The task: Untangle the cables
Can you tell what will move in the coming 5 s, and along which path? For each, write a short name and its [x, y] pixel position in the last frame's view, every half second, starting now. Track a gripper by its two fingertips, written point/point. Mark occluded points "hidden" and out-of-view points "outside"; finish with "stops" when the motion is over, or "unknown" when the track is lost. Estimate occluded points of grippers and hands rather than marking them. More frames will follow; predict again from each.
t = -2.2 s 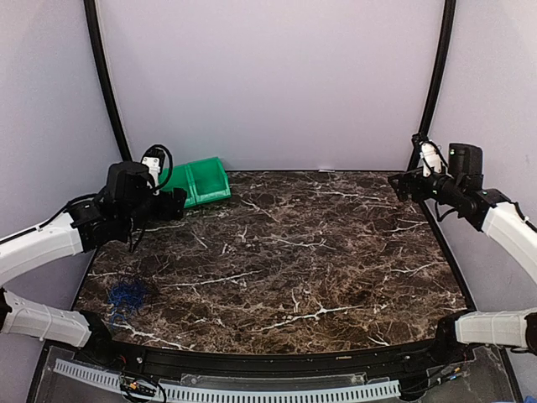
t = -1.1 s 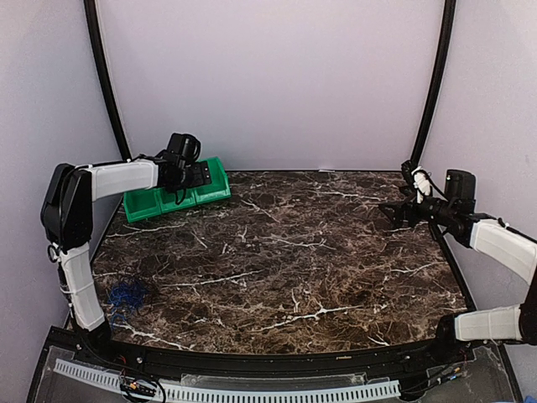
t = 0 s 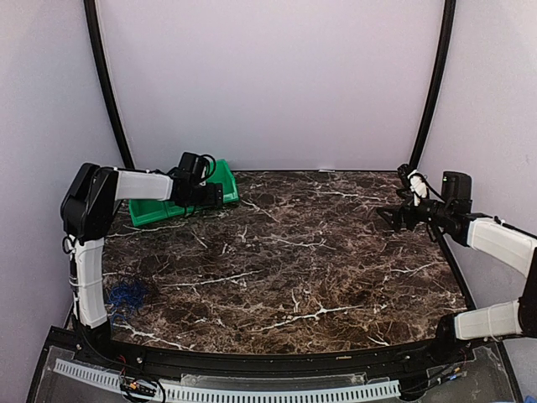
green three-compartment bin: [183, 193] [207, 205] [212, 208] stops
light blue cable: [124, 297] [124, 297] [124, 297] [126, 297] [131, 297] [137, 296] hidden hidden [248, 287] stops
light blue cable: [124, 301] [124, 301] [124, 301] [127, 301] [134, 301] [142, 301] [216, 295] [262, 294] stops
dark blue and black cable tangle: [129, 295] [129, 295] [129, 295] [131, 295] [135, 295] [140, 295] [217, 289] [259, 285] stops
robot's left gripper: [199, 199]/[224, 197] [226, 213]/[251, 213] [217, 213]/[244, 213] [139, 258]/[173, 246] [123, 298]/[151, 282] [160, 291]/[174, 284] [251, 289]/[263, 290] [249, 271]/[278, 276] [199, 284]/[215, 283] [203, 279]/[217, 277] [221, 283]/[231, 283]
robot's right gripper: [378, 210]/[397, 192] [377, 211]/[396, 193] [377, 213]/[396, 194] [374, 218]/[391, 200] [370, 224]/[386, 204] [368, 226]/[382, 206] [365, 229]/[379, 209] [345, 234]/[352, 211] [301, 260]/[298, 235] [266, 274]/[262, 256] [253, 292]/[248, 266]

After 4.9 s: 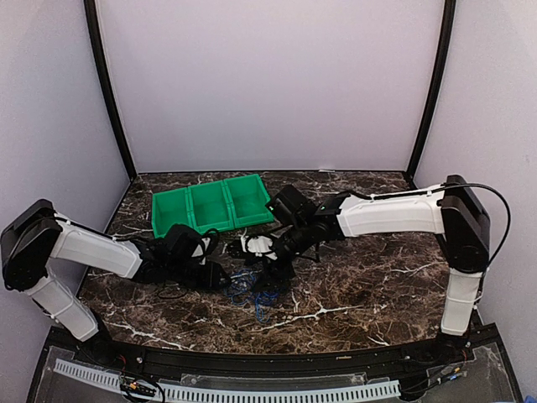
light blue cable: [248, 287] [243, 283] [226, 262] [172, 203] [153, 233] [192, 236] [193, 226] [191, 207] [186, 185] [182, 164] [160, 155]
light blue cable: [262, 294] [259, 293] [257, 292] [257, 290] [256, 290] [253, 282] [253, 279] [258, 280] stops
robot's left gripper: [220, 283]/[231, 282] [229, 282]/[230, 282] [197, 236]/[197, 236] [119, 106]/[119, 106] [149, 169]/[150, 169] [159, 198]/[160, 197] [164, 170]/[165, 170] [151, 143]/[152, 142] [138, 127]/[139, 127] [150, 88]/[151, 88] [135, 84]/[136, 84]
robot's right gripper: [253, 291]/[247, 265] [263, 304]/[258, 279] [262, 301]/[260, 286] [259, 301]/[257, 288] [263, 303]/[260, 286] [251, 274]/[247, 246] [278, 264]/[275, 237] [283, 296]/[280, 274] [300, 267]/[301, 246] [335, 252]/[342, 235] [335, 255]/[341, 237]

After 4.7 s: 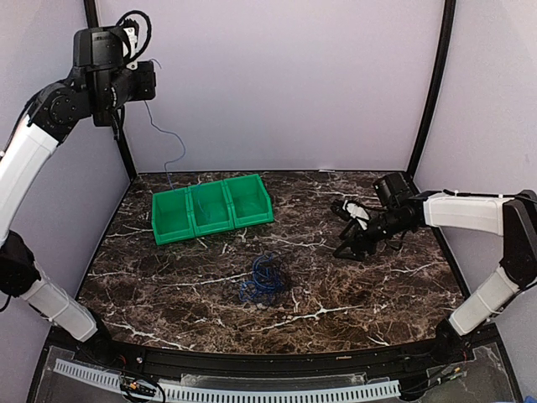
light blue cable: [176, 153] [146, 156] [172, 186] [172, 202] [173, 214] [174, 216] [175, 217] [176, 216] [176, 216] hidden hidden
robot's left gripper: [143, 75]/[144, 75] [132, 90]/[133, 90] [158, 133]/[159, 133] [160, 179]/[160, 179] [166, 198]/[167, 198] [172, 216]/[173, 216] [172, 217]/[173, 217] [163, 207]/[173, 206] [156, 191]/[169, 188] [211, 234]/[224, 238] [251, 264]/[267, 268]
robot's right gripper: [335, 255]/[341, 238] [335, 255]/[341, 237] [336, 255]/[341, 237] [336, 258]/[341, 240] [337, 260]/[341, 241] [337, 262]/[341, 244] [337, 262]/[341, 244] [337, 263]/[341, 245] [337, 264]/[342, 246] [336, 267]/[340, 250] [332, 273]/[336, 255]

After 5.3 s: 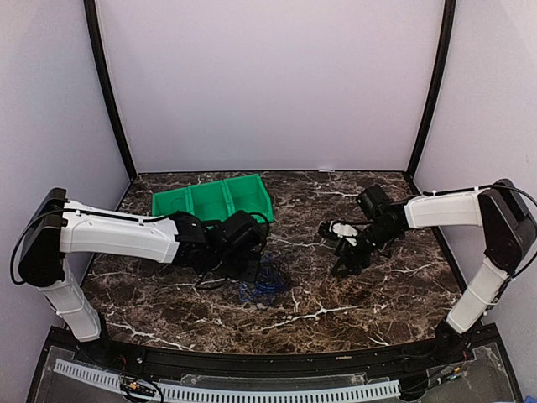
light blue cable: [259, 280] [258, 278] [256, 275] [253, 272] [240, 256] [182, 181] [119, 111] [160, 191] [165, 223] [210, 240] [220, 238]
dark blue and black cable tangle: [264, 283] [264, 283] [264, 283] [264, 283] [262, 282] [256, 282] [247, 284] [248, 283] stops
robot's left gripper: [246, 268]/[259, 270] [252, 268]/[253, 269] [249, 250]/[249, 250] [234, 247]/[235, 247] [220, 234]/[221, 234] [161, 134]/[162, 134] [98, 97]/[99, 96] [130, 169]/[130, 169] [149, 202]/[150, 202] [197, 215]/[197, 214] [209, 214]/[210, 214]
robot's right gripper: [333, 273]/[336, 255] [327, 264]/[331, 247] [275, 244]/[282, 219] [252, 264]/[262, 243] [250, 276]/[262, 258] [250, 270]/[260, 256] [250, 270]/[260, 255] [257, 256]/[264, 232] [267, 231]/[271, 202] [243, 222]/[242, 199] [232, 243]/[229, 222]

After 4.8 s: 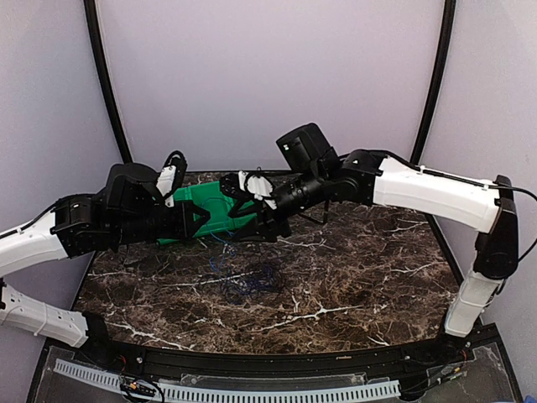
light blue cable: [221, 238] [220, 238] [213, 230] [203, 218] [178, 204] [175, 208] [175, 214] [174, 220] stops
robot's left gripper: [208, 216]/[209, 216] [209, 212]/[210, 212] [208, 212]/[209, 212] [188, 192]/[189, 192] [165, 172]/[166, 172] [164, 173]/[165, 173] [164, 189]/[164, 189] [171, 209]/[171, 209] [173, 214]/[174, 214] [160, 200]/[173, 200] [147, 194]/[180, 192]
robot's right gripper: [233, 240]/[230, 217] [229, 248]/[228, 236] [231, 240]/[231, 240] [273, 226]/[276, 205] [340, 232]/[348, 213] [342, 236]/[350, 215] [342, 238]/[349, 216] [341, 240]/[349, 218] stops

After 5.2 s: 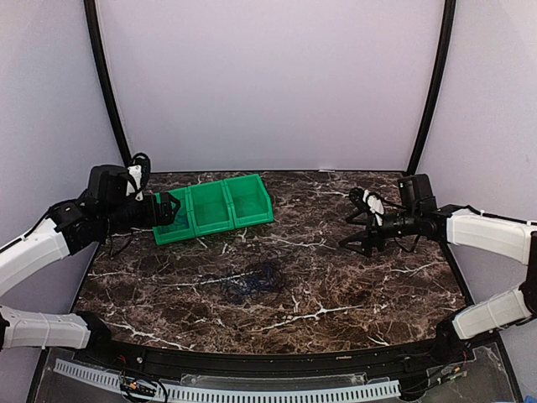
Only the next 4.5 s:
robot's left gripper: [149, 206]/[180, 203] [158, 212]/[189, 205] [194, 232]/[211, 234] [203, 260]/[215, 264] [208, 276]/[221, 281] [211, 281]/[223, 286] [195, 252]/[207, 255] [184, 279]/[196, 279] [193, 266]/[207, 268] [201, 282]/[208, 284]
robot's right gripper: [340, 244]/[347, 221] [338, 243]/[344, 219] [335, 252]/[341, 227] [340, 257]/[346, 235] [340, 260]/[346, 241] [327, 266]/[330, 241] stops

